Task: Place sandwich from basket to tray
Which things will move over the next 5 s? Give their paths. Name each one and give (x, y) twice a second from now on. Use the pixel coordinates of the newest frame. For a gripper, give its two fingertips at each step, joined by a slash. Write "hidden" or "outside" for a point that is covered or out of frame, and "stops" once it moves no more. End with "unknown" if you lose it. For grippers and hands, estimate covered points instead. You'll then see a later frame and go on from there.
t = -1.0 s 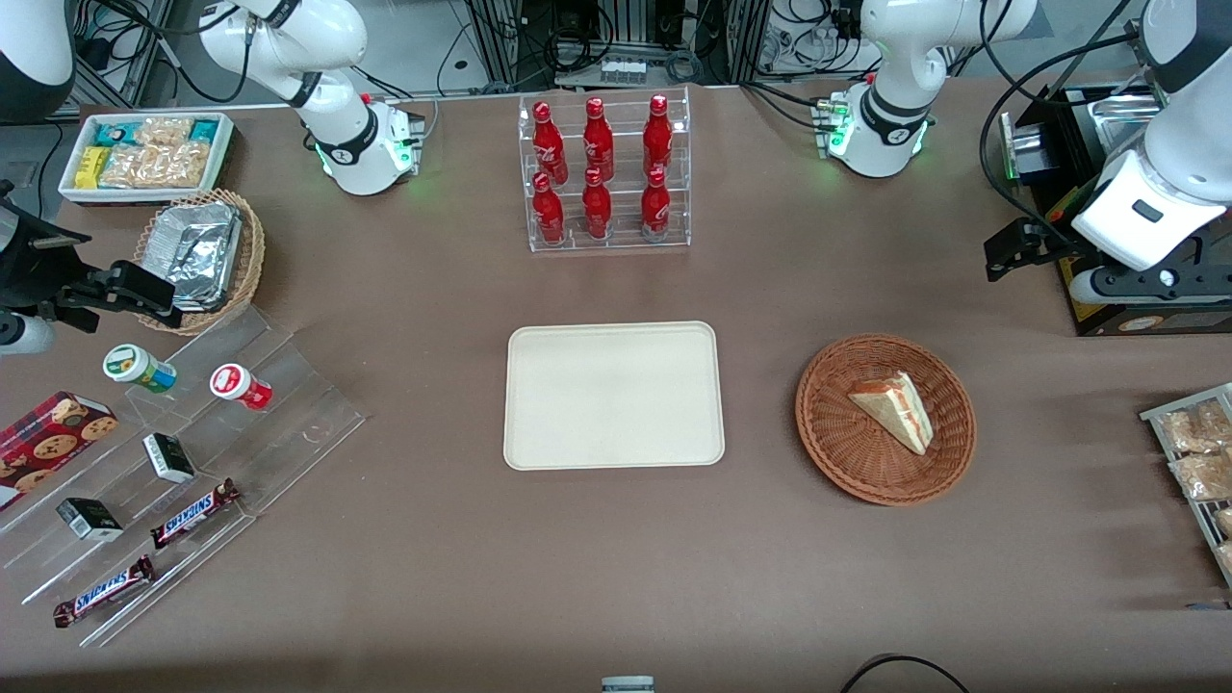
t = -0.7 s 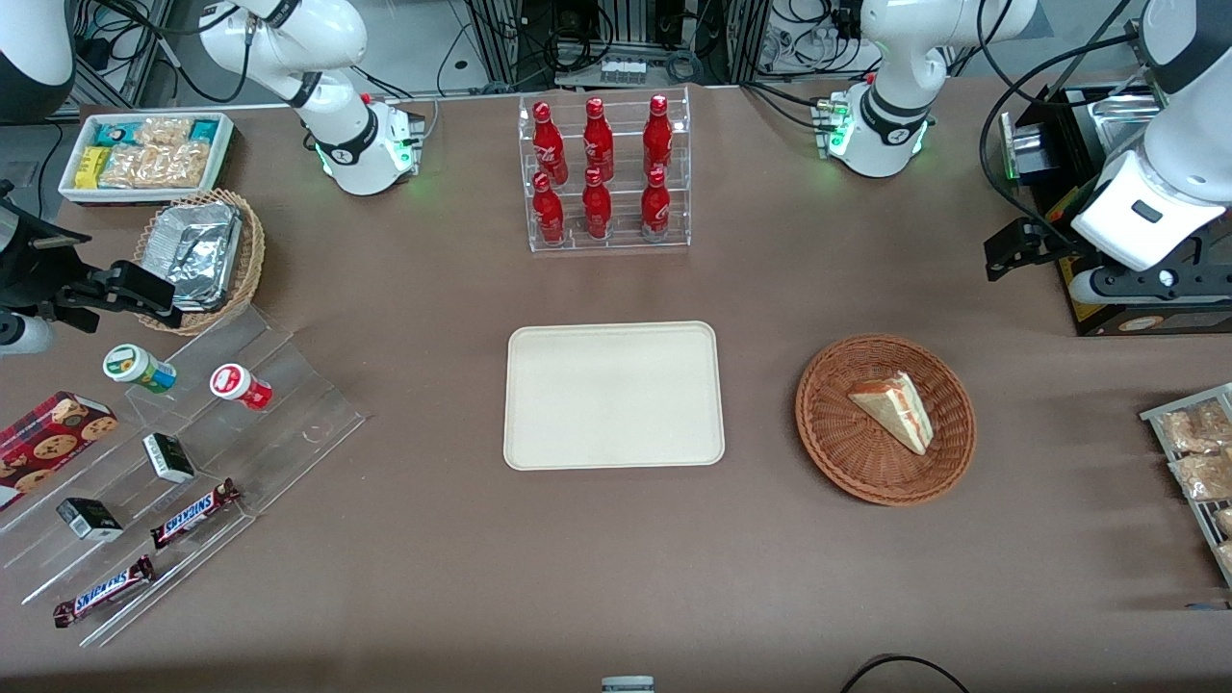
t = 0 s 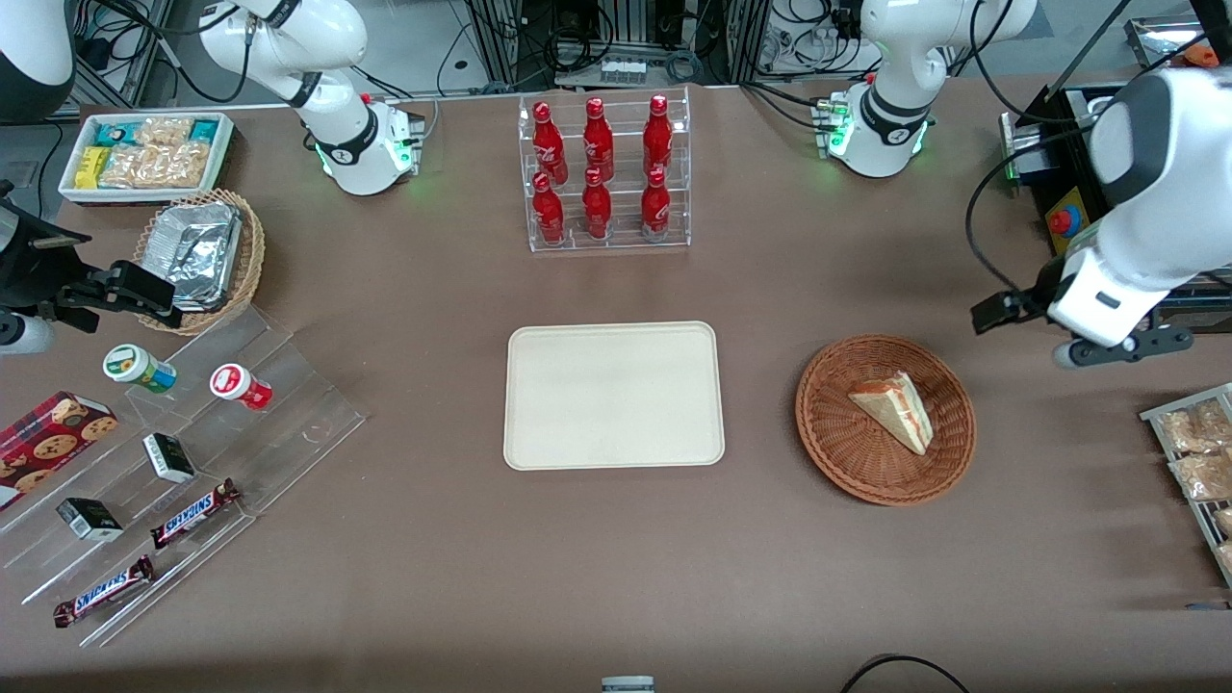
triangular sandwich: (893, 410) (893, 410) (893, 410) (893, 410) (893, 410) (897, 409) (913, 403) (911, 396) (855, 389) (794, 389) (731, 390)
gripper: (979, 327)/(1044, 316) (945, 366)/(1001, 348) (910, 399)/(955, 369) (894, 409)/(933, 374) (879, 415)/(914, 381) (885, 404)/(896, 393) (908, 395)/(915, 388) (913, 380)/(920, 374) (858, 370)/(867, 366) (794, 350)/(804, 349) (720, 352)/(729, 352)

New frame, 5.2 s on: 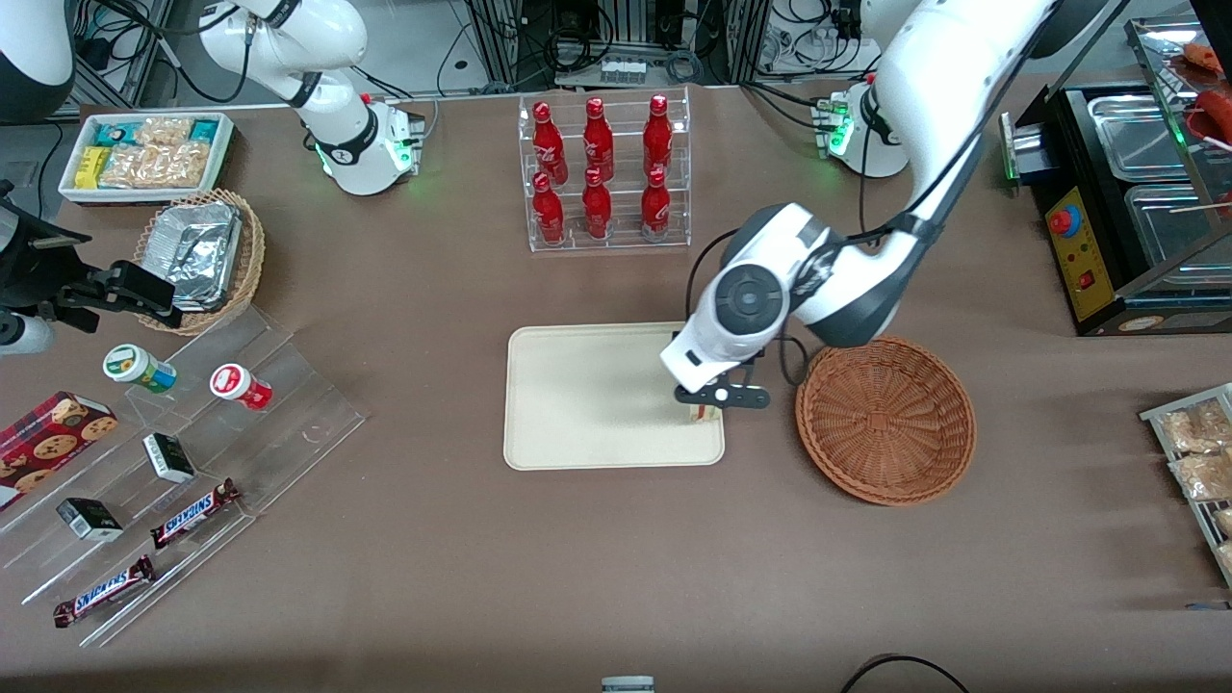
triangular sandwich: (706, 391) (673, 396) (663, 399) stops
gripper: (707, 354)/(716, 355) (674, 371)/(683, 371) (654, 378)/(663, 378) (654, 380)/(662, 380) (638, 383)/(681, 382) (635, 389)/(687, 386) (657, 406)/(713, 397) (713, 423)/(774, 408) (810, 413)/(876, 394) (901, 403)/(969, 380) (946, 331)/(1015, 308)

